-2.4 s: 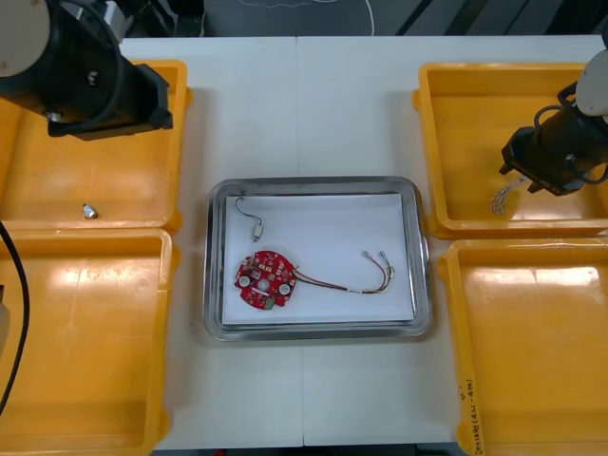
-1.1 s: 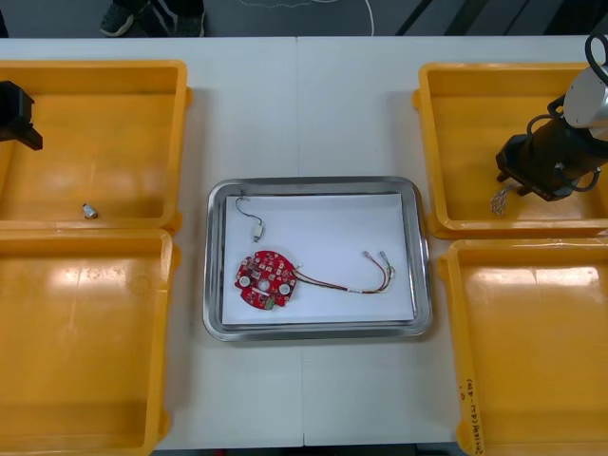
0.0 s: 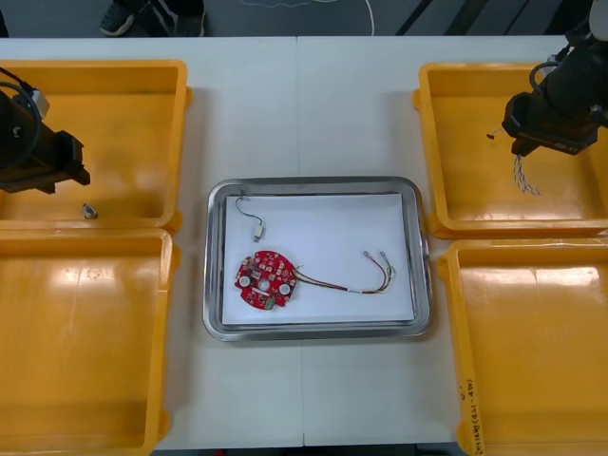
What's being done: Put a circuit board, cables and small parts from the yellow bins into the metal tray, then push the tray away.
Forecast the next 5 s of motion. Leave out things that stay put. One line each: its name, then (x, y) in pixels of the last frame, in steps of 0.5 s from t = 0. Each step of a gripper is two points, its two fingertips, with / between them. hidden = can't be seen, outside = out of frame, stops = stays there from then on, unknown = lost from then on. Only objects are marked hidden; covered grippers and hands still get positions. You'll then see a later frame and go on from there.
twisted wire cable: (517, 152) (499, 133) (448, 139) (409, 159) (376, 189) (361, 212) (354, 222) (351, 225) stops
small silver motor with curled wire: (89, 211) (89, 211) (89, 211) (89, 211) (89, 211) (89, 211) (89, 209) (87, 198) (73, 172) (64, 150) (86, 146)
robot's left gripper: (92, 181)/(62, 188) (99, 190)/(70, 197) (102, 194)/(73, 201) (106, 209)/(77, 216) (111, 210)/(84, 217) (113, 208)/(92, 214) (106, 210)/(100, 212) (105, 196)/(100, 197) (89, 154)/(83, 155) (80, 144)/(73, 145) (102, 133)/(95, 133)
robot's right gripper: (511, 154)/(512, 155) (492, 136)/(493, 136) (445, 144)/(446, 143) (408, 161)/(408, 160) (378, 187)/(378, 186) (360, 208)/(360, 207) (352, 219)/(353, 219) (349, 230)/(352, 218) (349, 238)/(355, 211) (364, 220)/(374, 192) (412, 178)/(433, 155)

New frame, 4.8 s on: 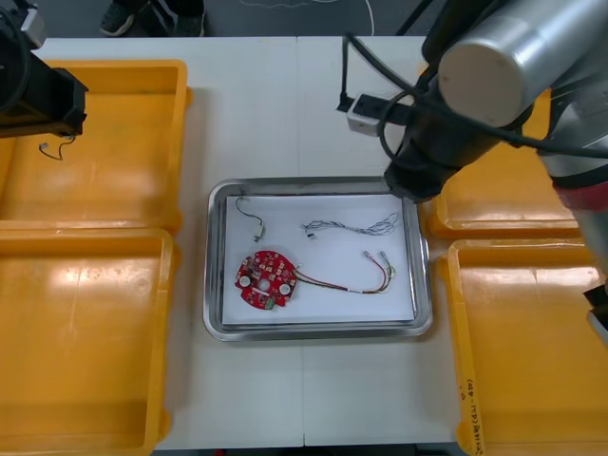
small silver motor with curled wire: (64, 140) (120, 157) (174, 168) (213, 182) (247, 197) (263, 210) (267, 221) stops
robot's left gripper: (84, 131)/(77, 131) (136, 150)/(129, 152) (183, 156)/(176, 157) (236, 169)/(229, 169) (257, 196)/(250, 196) (277, 204)/(271, 204) (280, 217)/(274, 217) (289, 218)/(270, 218) (291, 218)/(262, 218) (264, 187)/(232, 187) (199, 172)/(165, 173)
robot's right gripper: (393, 193)/(407, 165) (447, 170)/(475, 158) (488, 194)/(520, 195) (534, 258)/(570, 261) (554, 294)/(592, 297) (551, 278)/(588, 284) (542, 278)/(579, 284) (541, 280)/(578, 284) (539, 281)/(575, 284) (534, 285)/(569, 285) (529, 293)/(560, 284)

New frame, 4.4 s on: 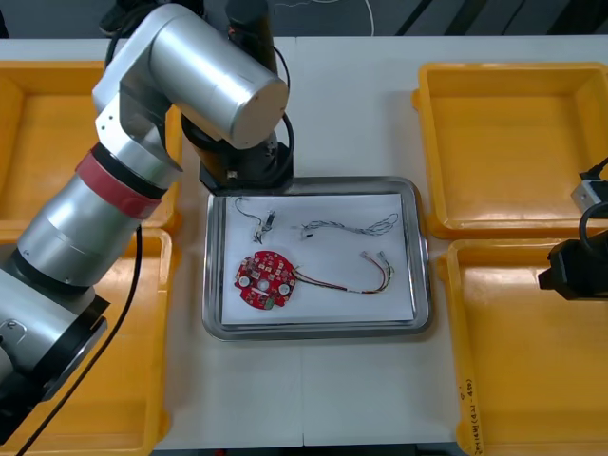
robot's left gripper: (277, 193)/(245, 194) (206, 174)/(172, 175) (170, 180)/(137, 180) (124, 197)/(91, 202) (87, 210)/(52, 214) (52, 235)/(16, 234) (33, 254)/outside (32, 260)/outside stops
robot's right gripper: (535, 284)/(570, 285) (531, 291)/(562, 284) (503, 300)/(531, 285) (463, 314)/(485, 291) (431, 313)/(449, 285) (391, 325)/(404, 294) (351, 335)/(359, 301) (329, 347)/(334, 313) (327, 355)/(329, 321) (325, 351)/(328, 319) (326, 337)/(326, 327)

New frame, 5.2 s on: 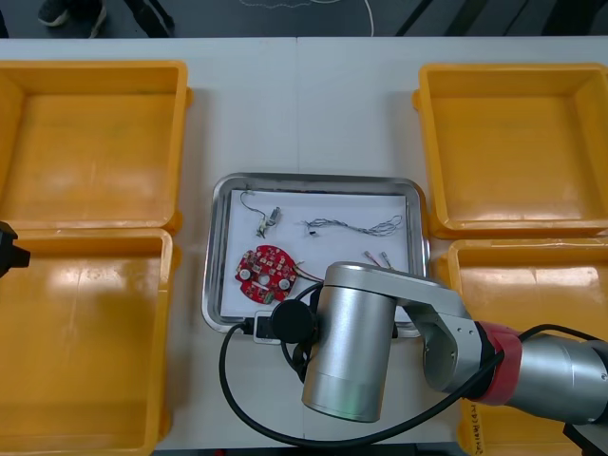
twisted wire cable: (353, 226) (354, 216) (354, 206) (351, 187) (351, 169) (353, 152) (355, 135) (353, 129) (351, 124) (351, 123) hidden
small silver motor with curled wire: (273, 218) (273, 210) (274, 202) (272, 182) (273, 163) (277, 146) (280, 128) (279, 122) (277, 115) stops
metal tray: (316, 255) (319, 245) (321, 235) (318, 213) (317, 192) (319, 173) (321, 155) (319, 148) (316, 142) stops
red circuit board with wires: (276, 275) (278, 266) (280, 256) (278, 235) (278, 215) (281, 196) (283, 177) (281, 170) (280, 163) stops
small pale motor with thin wire: (258, 219) (259, 212) (259, 205) (259, 184) (260, 164) (263, 147) (267, 130) (265, 123) (263, 116) stops
robot's right gripper: (324, 336)/(324, 326) (327, 328)/(328, 318) (333, 312)/(332, 303) (332, 287)/(331, 279) (324, 271)/(324, 262) (330, 255)/(330, 247) (332, 227)/(332, 219) (328, 216)/(329, 208) (323, 210)/(324, 202) (327, 226)/(327, 198) (324, 221)/(325, 191)

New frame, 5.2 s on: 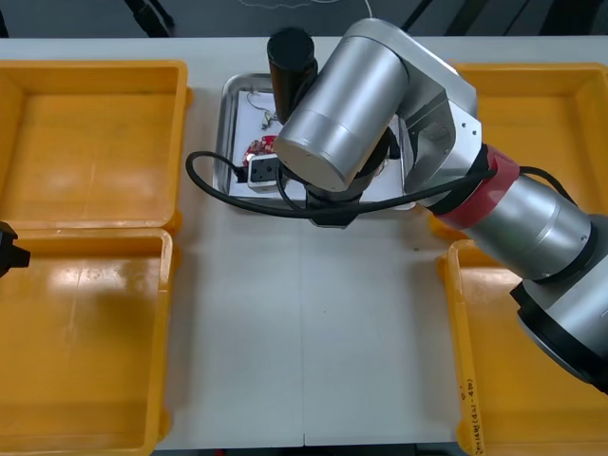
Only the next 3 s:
robot's right gripper: (325, 215)/(326, 183) (347, 210)/(360, 177) (412, 207)/(437, 186) (507, 235)/(539, 226) (571, 265)/outside (584, 284)/outside (580, 286)/outside

